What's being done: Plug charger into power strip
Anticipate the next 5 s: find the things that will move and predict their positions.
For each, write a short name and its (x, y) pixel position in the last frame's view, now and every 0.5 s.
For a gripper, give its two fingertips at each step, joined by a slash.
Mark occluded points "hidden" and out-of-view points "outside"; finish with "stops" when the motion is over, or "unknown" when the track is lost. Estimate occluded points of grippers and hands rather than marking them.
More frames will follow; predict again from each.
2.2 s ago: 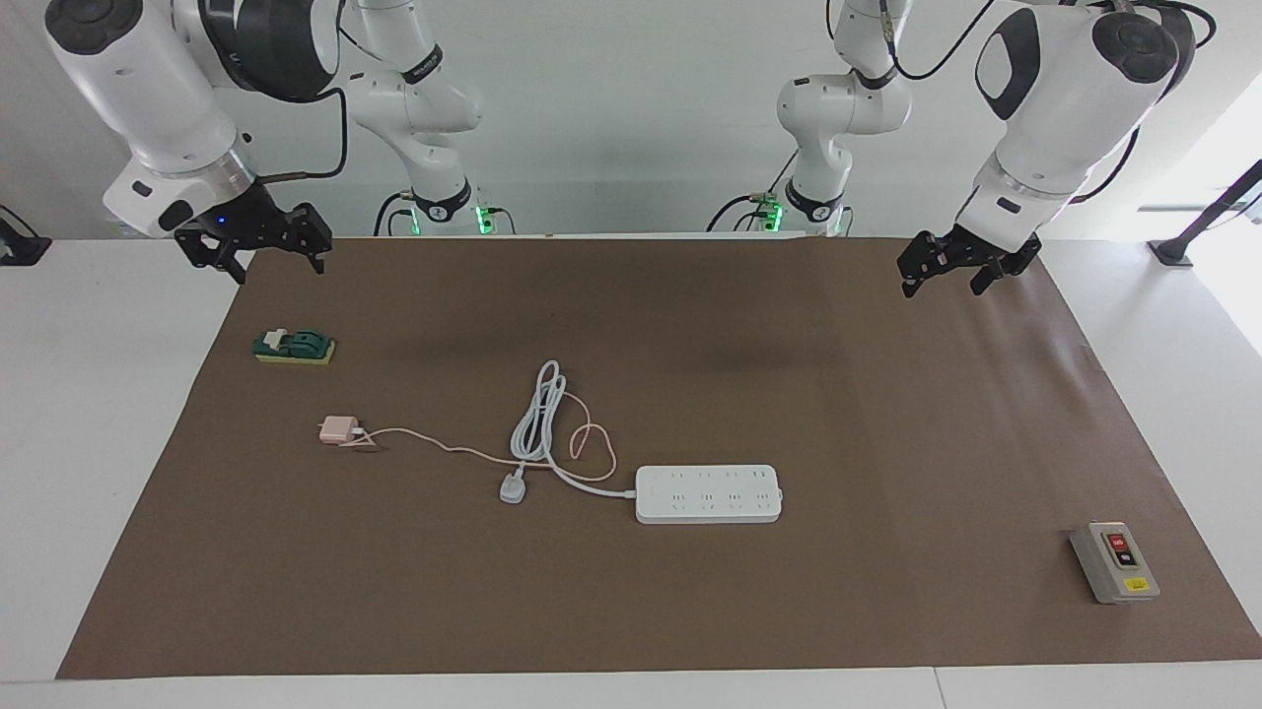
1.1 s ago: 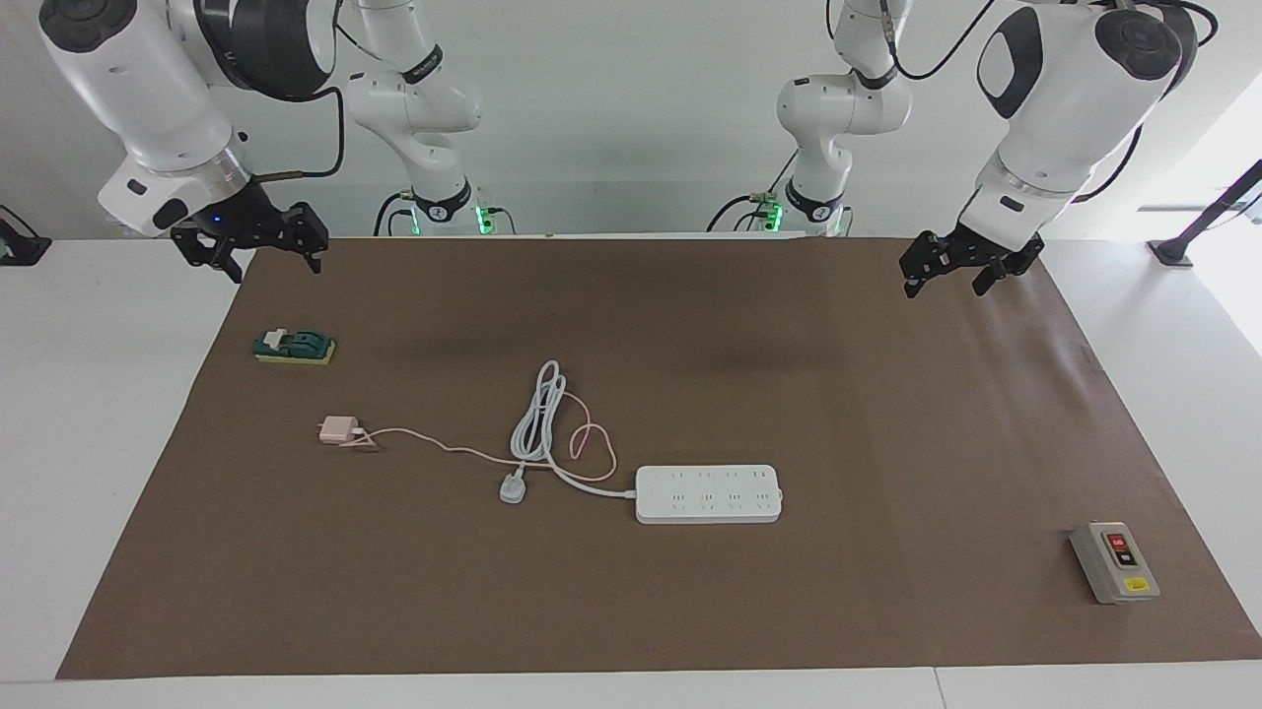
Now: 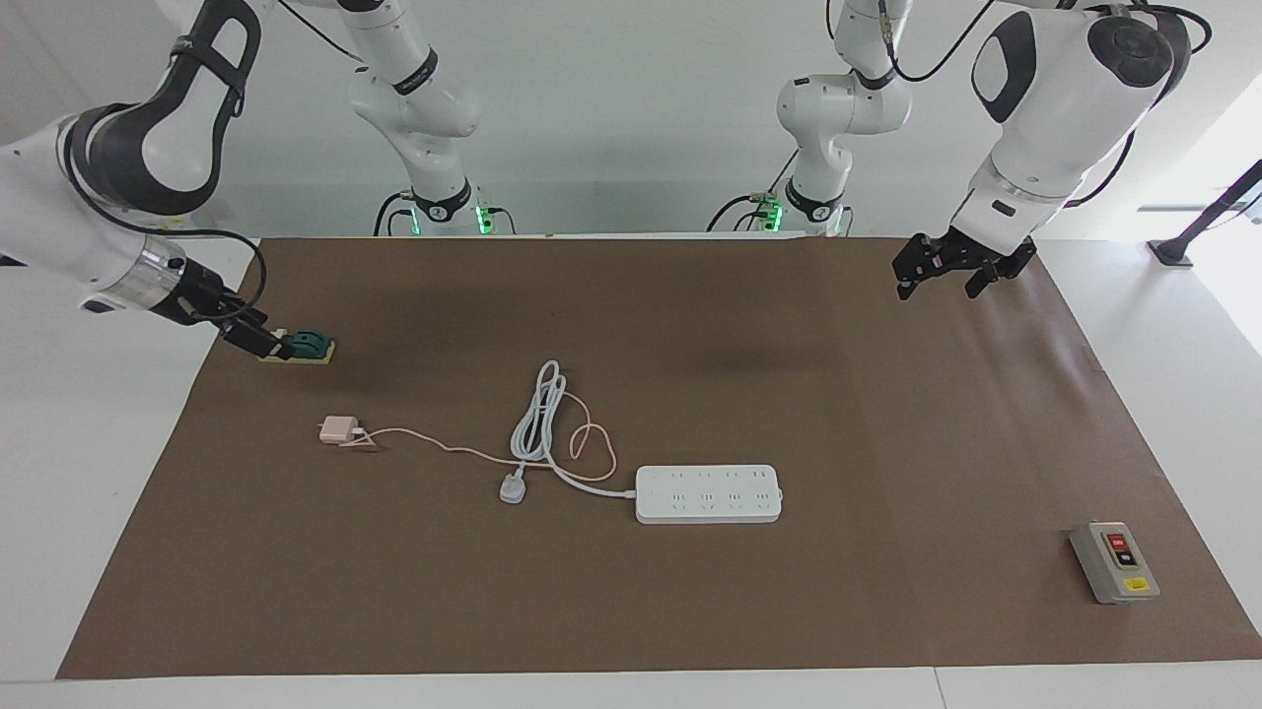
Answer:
pink charger with cable: (339, 429) (339, 429) (339, 429) (339, 429) (339, 429) (340, 429) (347, 420) (348, 419) (362, 410) (397, 398) (466, 387)
robot's left gripper: (906, 293)/(969, 291) (885, 298)/(944, 299) (832, 279)/(879, 295) (782, 280)/(811, 302) (745, 322)/(760, 339) (749, 346)/(745, 371) (746, 362)/(731, 389) (724, 345)/(712, 368) (706, 345)/(696, 367) (705, 357)/(695, 384) (702, 365)/(693, 395)
robot's right gripper: (264, 324)/(289, 354) (290, 358)/(293, 399) (319, 383)/(312, 426) (328, 392)/(320, 436) (336, 401)/(329, 443) (337, 404)/(330, 445) (341, 421)/(339, 436) (341, 420)/(339, 436) (352, 414)/(351, 431) (385, 398)/(385, 417) (453, 387)/(454, 407)

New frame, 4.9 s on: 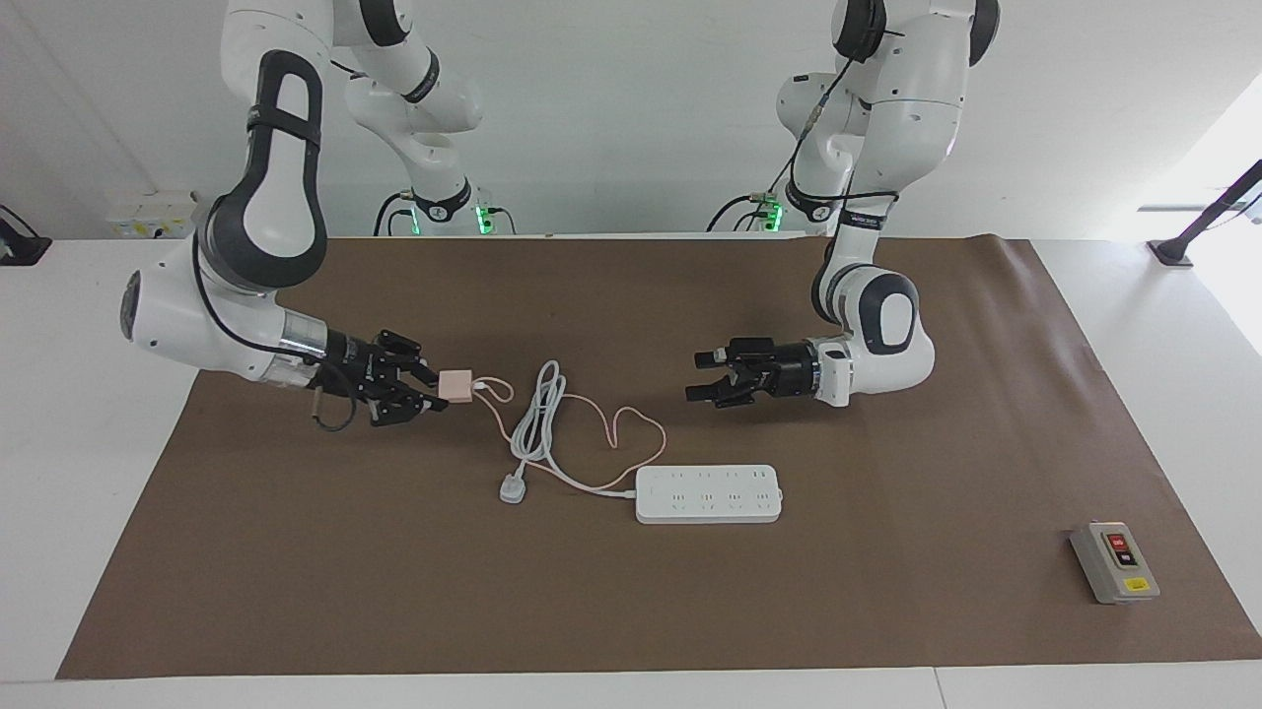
pink charger with cable: (455, 386) (531, 392) (598, 384) (626, 376) (638, 371) (651, 374) stops
robot's left gripper: (700, 363)/(691, 394) (706, 367)/(697, 398) (714, 373)/(706, 404) (706, 369)/(699, 401) (701, 369)/(695, 401) (694, 365)/(689, 398) (681, 358)/(676, 391) (677, 356)/(672, 389) (671, 351)/(665, 385) stops
robot's right gripper: (443, 386)/(444, 405) (517, 390)/(518, 411) (585, 383)/(585, 404) (609, 371)/(610, 391) (621, 370)/(625, 390) (633, 372)/(637, 392) stops

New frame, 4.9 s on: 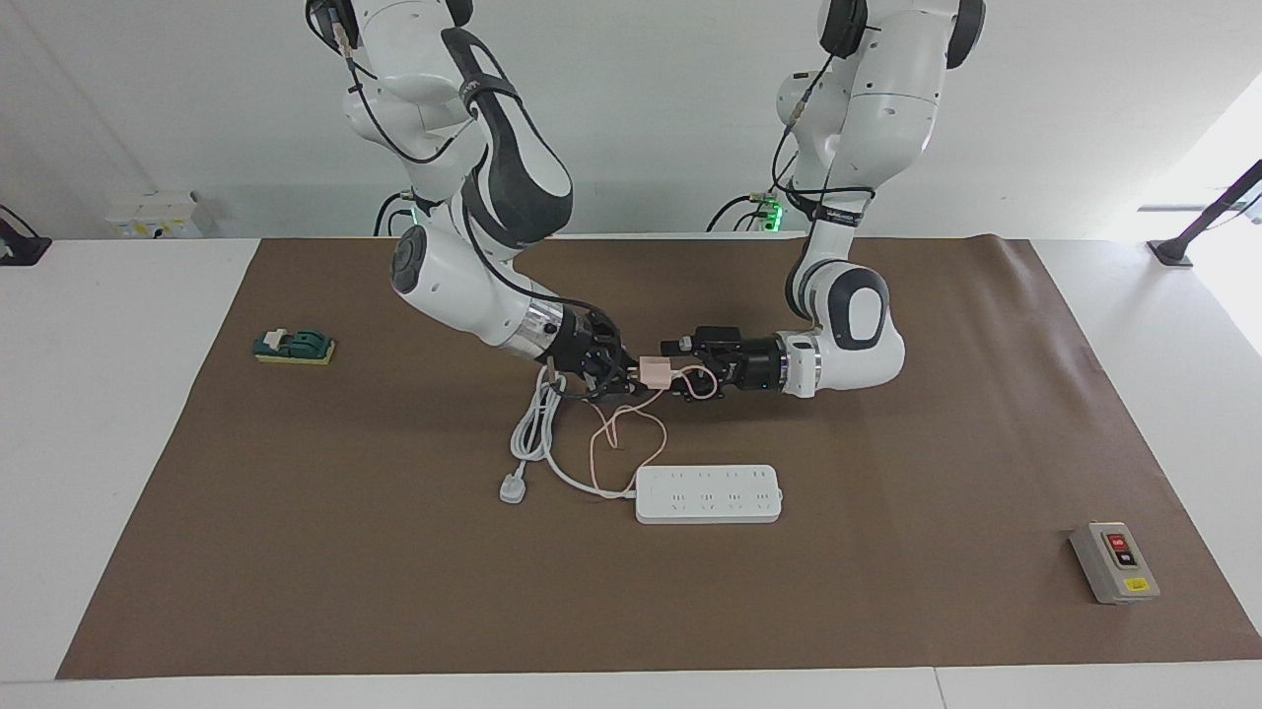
pink charger with cable: (655, 372) (655, 373) (657, 374) (658, 375) (670, 377) (709, 384) (793, 335) (928, 287) (1003, 287) (985, 299) (958, 319)
robot's left gripper: (666, 352)/(659, 386) (654, 365)/(652, 377) (655, 365)/(653, 377) (658, 367)/(656, 379) (666, 373)/(666, 386) (707, 376)/(712, 387) (769, 326)/(780, 334) (927, 276)/(940, 280) (1011, 282)/(1027, 285) (980, 295)/(995, 291) (968, 314)/(978, 302)
robot's right gripper: (638, 371)/(641, 390) (638, 371)/(642, 390) (635, 367)/(641, 394) (613, 358)/(621, 409) (544, 355)/(549, 408) (485, 342)/(494, 393) (424, 327)/(443, 371) (377, 308)/(411, 342) (334, 293)/(386, 311) (304, 290)/(370, 289) (280, 270)/(353, 264)

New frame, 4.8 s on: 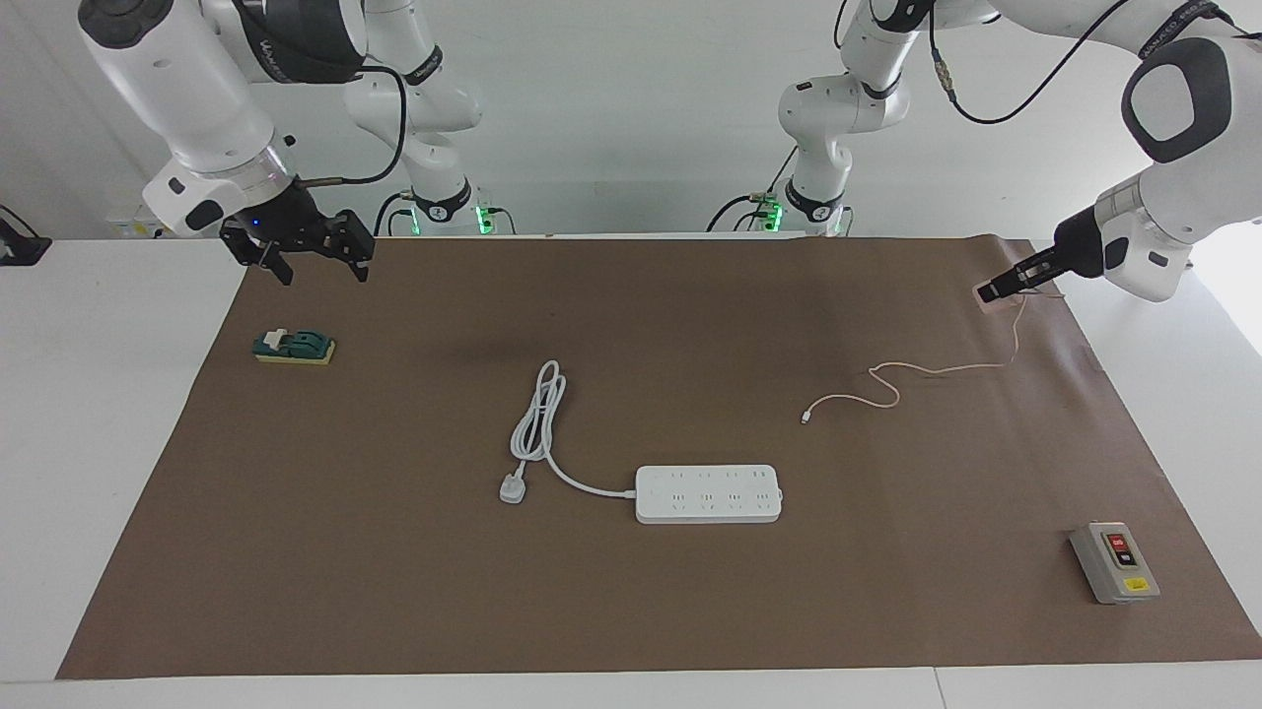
pink charger with cable: (992, 295) (912, 351) (842, 400) (796, 432) (778, 443) (768, 448) (763, 458) (763, 465) stops
robot's left gripper: (986, 294)/(1000, 287) (908, 353)/(913, 336) (843, 410)/(841, 392) (797, 445)/(795, 427) (783, 452)/(780, 435) (767, 456)/(765, 439) (764, 467)/(762, 450) (763, 474)/(760, 457) stops
robot's right gripper: (290, 278)/(360, 275) (270, 254)/(345, 247) (263, 250)/(338, 246) (264, 251)/(338, 248) (262, 252)/(336, 248) (258, 252)/(333, 249) stops

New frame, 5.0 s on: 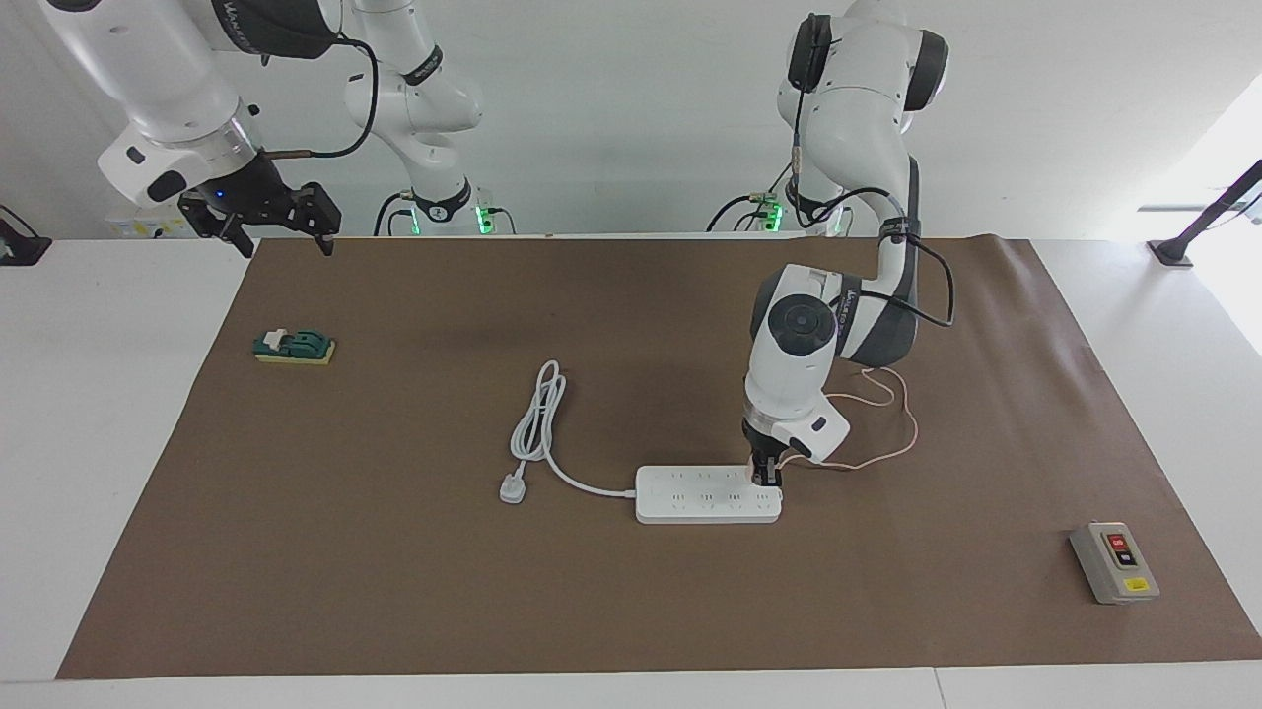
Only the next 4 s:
robot's left gripper: (761, 479)/(758, 461) (801, 494)/(790, 441) (852, 436)/(873, 388) (939, 371)/(992, 344) (937, 321)/(1000, 314) (912, 295)/(971, 289) stops

